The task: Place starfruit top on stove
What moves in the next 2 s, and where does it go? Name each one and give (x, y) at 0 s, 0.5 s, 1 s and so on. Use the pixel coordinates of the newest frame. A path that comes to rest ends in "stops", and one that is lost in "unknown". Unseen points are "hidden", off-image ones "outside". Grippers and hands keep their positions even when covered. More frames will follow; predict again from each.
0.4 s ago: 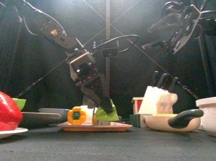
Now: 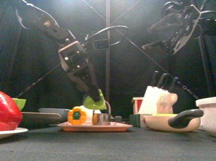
green starfruit top: (96, 101) (57, 91) (42, 92) (45, 98) (48, 104)
robot's left gripper: (97, 95) (61, 80) (39, 82) (33, 88) (35, 88)
robot's right gripper: (154, 36) (154, 36) (153, 39) stops

